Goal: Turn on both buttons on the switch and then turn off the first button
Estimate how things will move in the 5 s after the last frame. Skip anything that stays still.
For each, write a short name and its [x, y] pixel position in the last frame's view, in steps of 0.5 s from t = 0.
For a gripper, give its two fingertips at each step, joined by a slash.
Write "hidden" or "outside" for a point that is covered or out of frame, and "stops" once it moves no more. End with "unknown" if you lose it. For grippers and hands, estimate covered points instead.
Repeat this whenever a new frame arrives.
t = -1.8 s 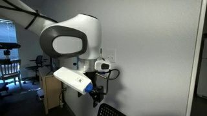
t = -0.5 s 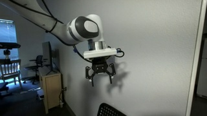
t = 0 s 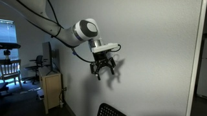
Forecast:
gripper: [113, 75]/[100, 80] [111, 70]/[101, 76] [113, 66]/[103, 73] [109, 63]/[99, 71] [105, 64]/[98, 72] [105, 63]/[99, 72] [108, 60]/[104, 69] [108, 62]/[103, 71] [110, 60]/[106, 69] [112, 60]/[108, 68] [112, 60]/[108, 68]

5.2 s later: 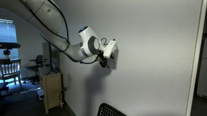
gripper: [112, 59]/[108, 67] [112, 56]/[109, 65] [112, 56]/[109, 65] [110, 57]/[107, 66] [108, 63]/[105, 71] [108, 62]/[105, 70] [108, 60]/[106, 68] [108, 59]/[106, 67] [108, 56]/[106, 64] [108, 56]/[106, 64] [110, 56]/[108, 64]

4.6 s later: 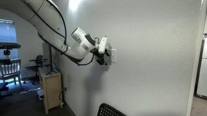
gripper: [108, 56]/[106, 64] [110, 56]/[108, 65] [110, 56]/[107, 64] [114, 51]/[111, 59] [115, 53]/[112, 62] [113, 53]/[110, 62] [114, 51]/[111, 60] [114, 49]/[111, 57] stops

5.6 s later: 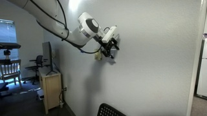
gripper: [118, 50]/[113, 58] [116, 55]/[111, 62] [114, 54]/[108, 61] [113, 52]/[108, 59] [113, 52]/[108, 59] [112, 53]/[107, 60] [114, 54]/[108, 61] [112, 54]/[107, 61] [112, 55]/[106, 62] [112, 57]/[106, 64] [108, 61]/[101, 67]

